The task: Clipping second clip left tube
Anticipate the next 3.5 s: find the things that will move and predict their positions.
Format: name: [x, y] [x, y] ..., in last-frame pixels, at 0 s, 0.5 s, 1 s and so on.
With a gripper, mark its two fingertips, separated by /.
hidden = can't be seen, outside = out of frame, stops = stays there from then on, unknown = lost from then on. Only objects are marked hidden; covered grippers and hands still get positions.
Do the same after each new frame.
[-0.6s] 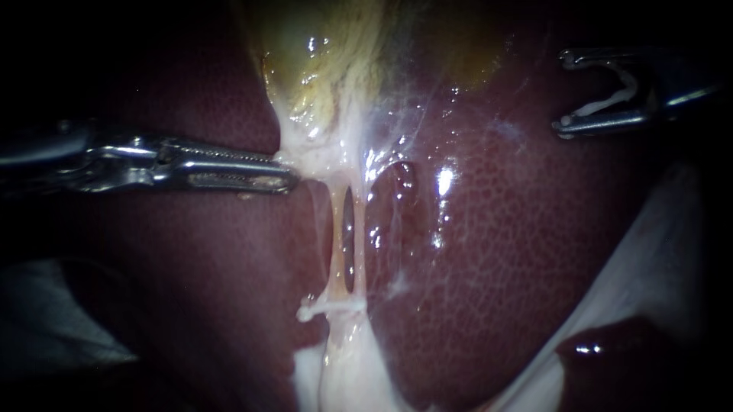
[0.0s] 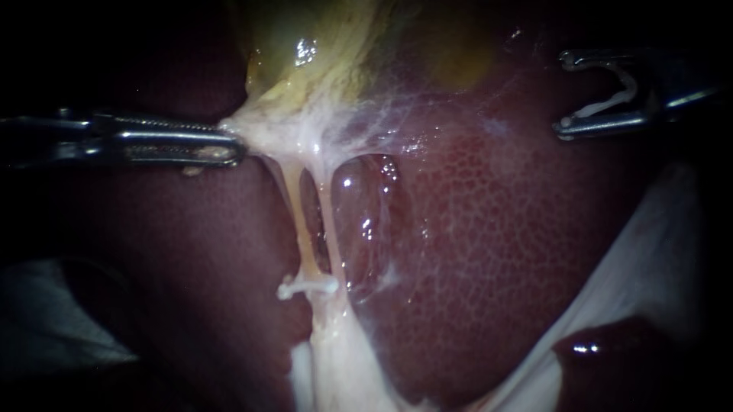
white surgical clip: [605, 90] [521, 152] [438, 214] [374, 255] [347, 262] [327, 271] [305, 289] [300, 296]
closed white surgical clip: [307, 286] [306, 286] [305, 285] [305, 285] [305, 285] [303, 290] [298, 302] [295, 307]
right gripper: [562, 57]/[555, 129] [480, 121]/[474, 191] [399, 184]/[393, 253] [337, 229]/[331, 294] [314, 239]/[306, 298] [293, 248]/[286, 307] [263, 267]/[266, 328] [257, 277]/[259, 336]

